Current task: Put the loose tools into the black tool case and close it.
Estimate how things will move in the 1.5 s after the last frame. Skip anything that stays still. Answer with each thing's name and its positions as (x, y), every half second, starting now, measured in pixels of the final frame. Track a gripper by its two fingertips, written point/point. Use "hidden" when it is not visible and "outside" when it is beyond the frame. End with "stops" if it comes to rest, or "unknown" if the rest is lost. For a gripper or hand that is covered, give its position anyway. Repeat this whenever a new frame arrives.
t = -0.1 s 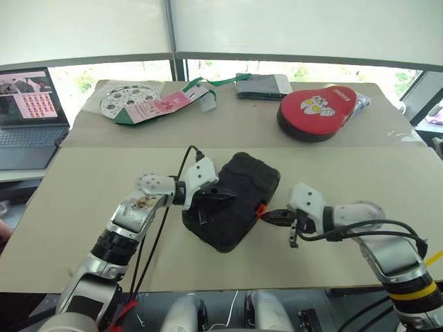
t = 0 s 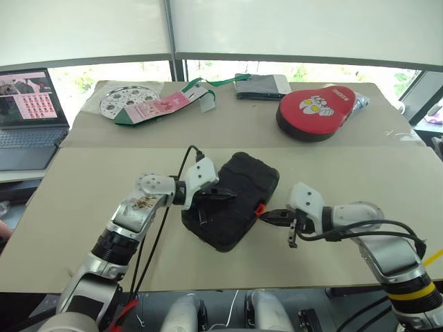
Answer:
left gripper: (237, 194)/(235, 197) (235, 195)/(233, 197) (233, 195)/(231, 197) (227, 199)/(226, 201)

